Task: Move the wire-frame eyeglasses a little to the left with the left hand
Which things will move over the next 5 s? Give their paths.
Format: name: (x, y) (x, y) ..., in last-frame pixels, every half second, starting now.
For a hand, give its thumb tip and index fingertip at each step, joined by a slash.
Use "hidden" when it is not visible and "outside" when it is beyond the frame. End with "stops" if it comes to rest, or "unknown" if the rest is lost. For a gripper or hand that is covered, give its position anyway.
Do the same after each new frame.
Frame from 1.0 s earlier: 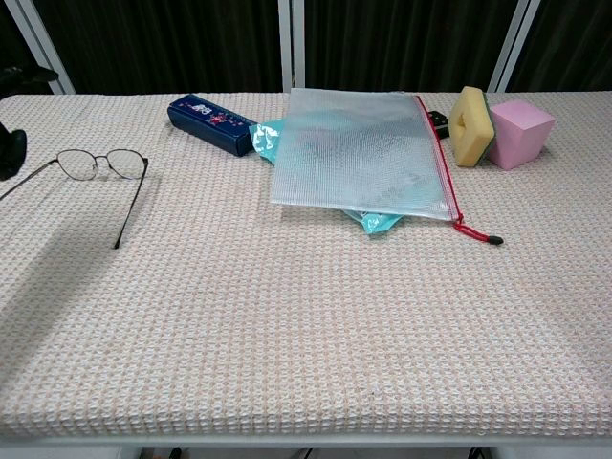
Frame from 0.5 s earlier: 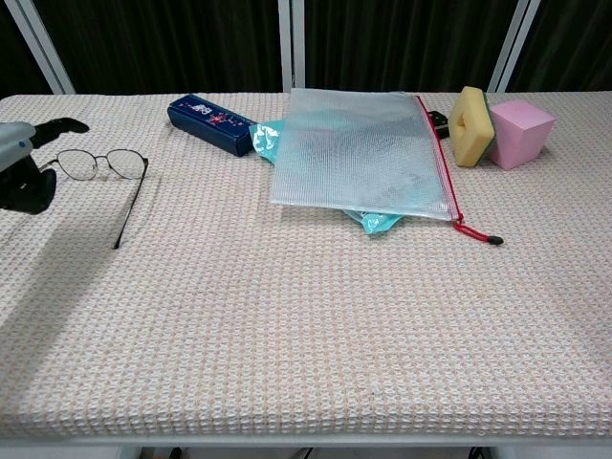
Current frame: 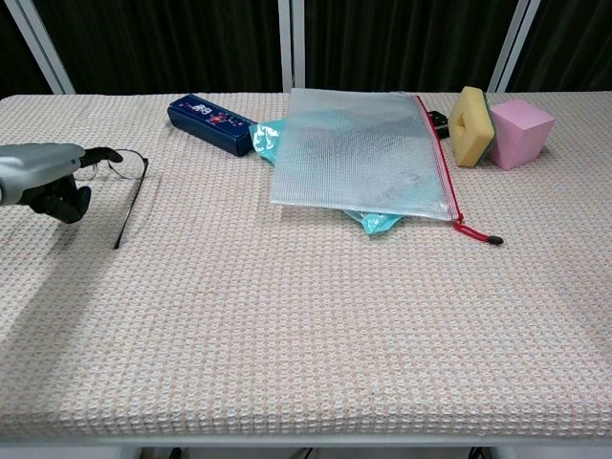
wire-frame eyeglasses: (88, 179) (76, 166) (68, 156) (67, 153) (67, 153) (68, 151) (73, 153) stops
left robot hand: (85, 191)/(120, 159) (70, 179)/(101, 159) (65, 171)/(92, 167) (26, 173)/(42, 175) outside (0, 159)/(13, 113) (29, 170)/(48, 135) (19, 140)/(39, 108) (25, 60)/(42, 25) (98, 106)/(120, 70) (77, 136)/(98, 100)

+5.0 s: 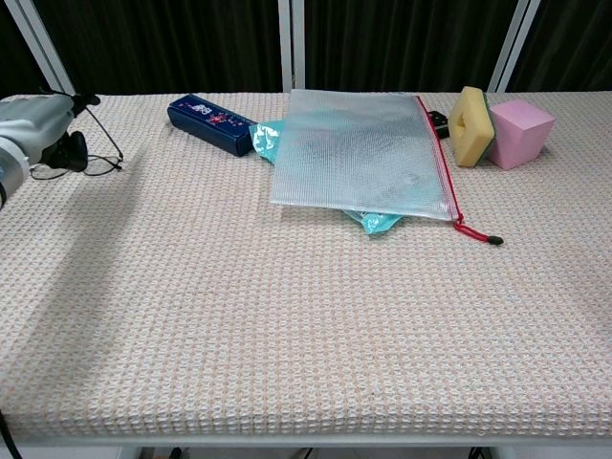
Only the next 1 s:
left robot hand: (77, 136)/(98, 100) (44, 170)/(63, 140) (42, 179)/(60, 150)

